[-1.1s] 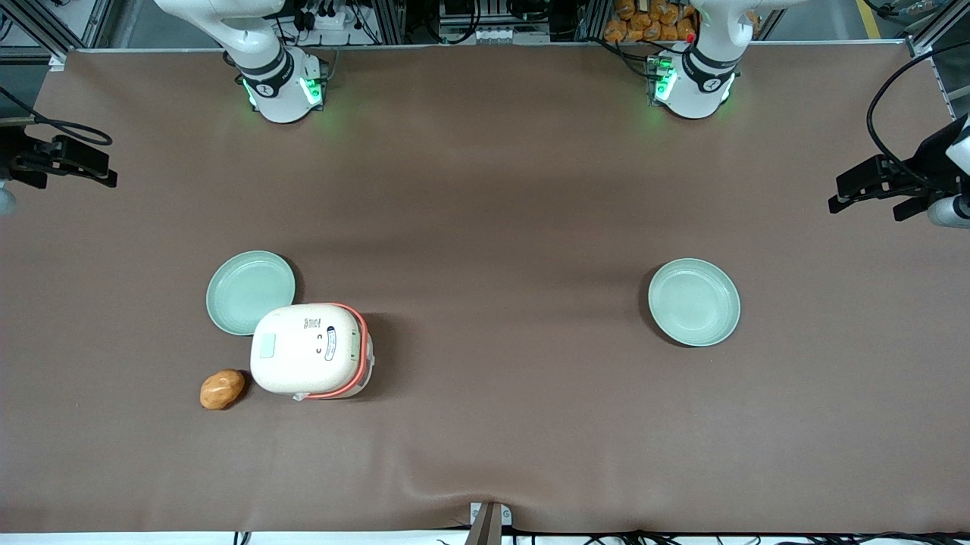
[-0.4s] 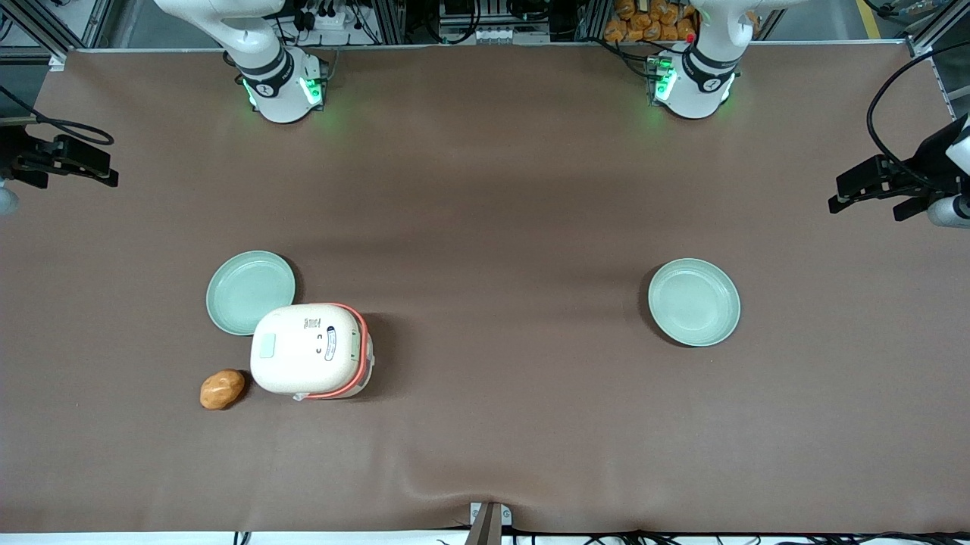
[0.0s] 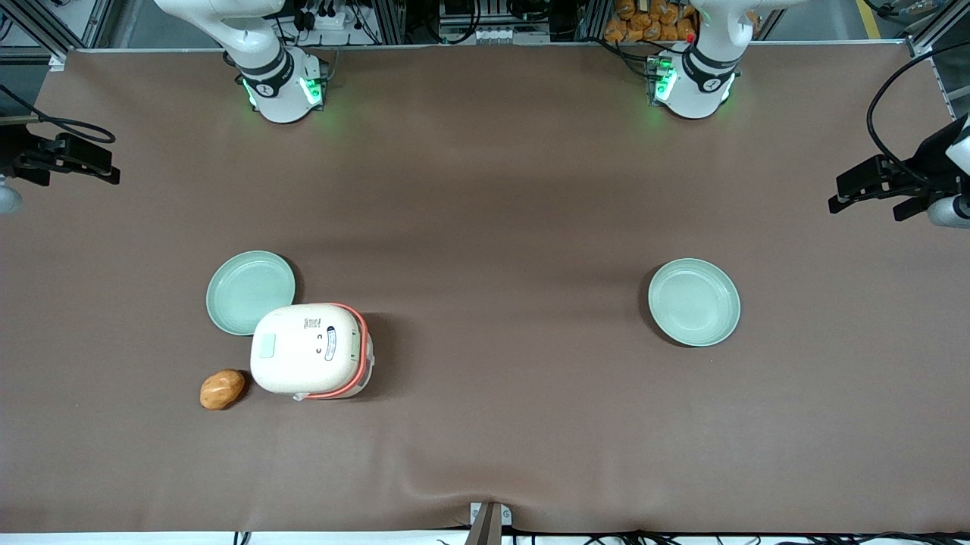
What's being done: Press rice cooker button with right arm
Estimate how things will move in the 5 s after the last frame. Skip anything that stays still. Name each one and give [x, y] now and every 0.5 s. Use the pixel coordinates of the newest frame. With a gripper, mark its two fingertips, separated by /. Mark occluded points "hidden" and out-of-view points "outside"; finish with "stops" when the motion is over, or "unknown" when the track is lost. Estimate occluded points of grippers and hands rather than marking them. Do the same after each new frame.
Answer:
gripper: [54, 180]/[118, 178] [54, 179]/[118, 176] [59, 181]/[123, 177] [64, 184]/[129, 179] [64, 184]/[129, 179] [66, 187]/[130, 182] [141, 235]/[172, 230] [215, 285]/[216, 285] [231, 335]/[232, 335] [245, 345]/[246, 344] [257, 344]/[258, 344]

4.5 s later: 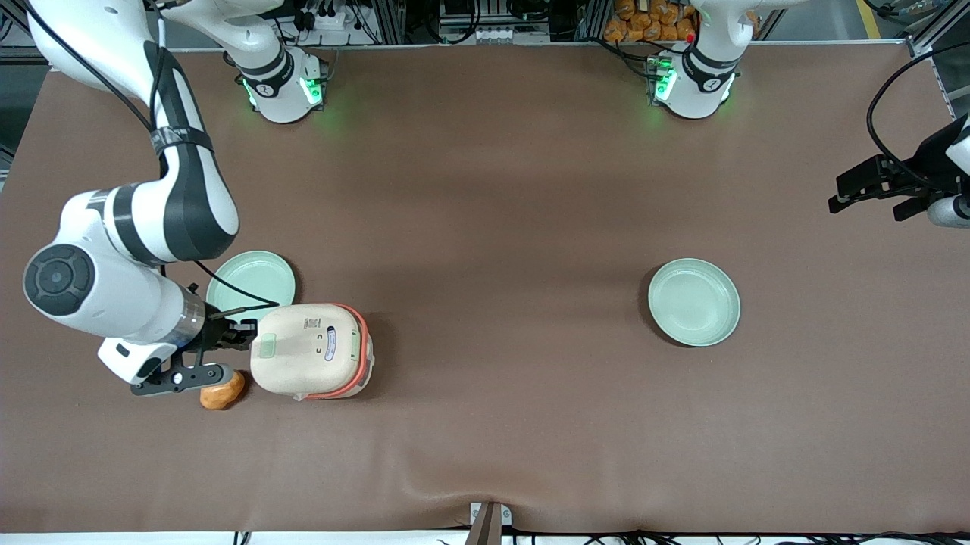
gripper: [246, 345]/[247, 345] [258, 344]/[258, 344] [263, 344]/[264, 344] [266, 344]/[266, 344] [267, 345]/[268, 345] [263, 349]/[271, 348] [212, 321]/[258, 311] [140, 250]/[200, 239] [57, 174]/[121, 168] [52, 166]/[114, 163] [56, 173]/[118, 171]

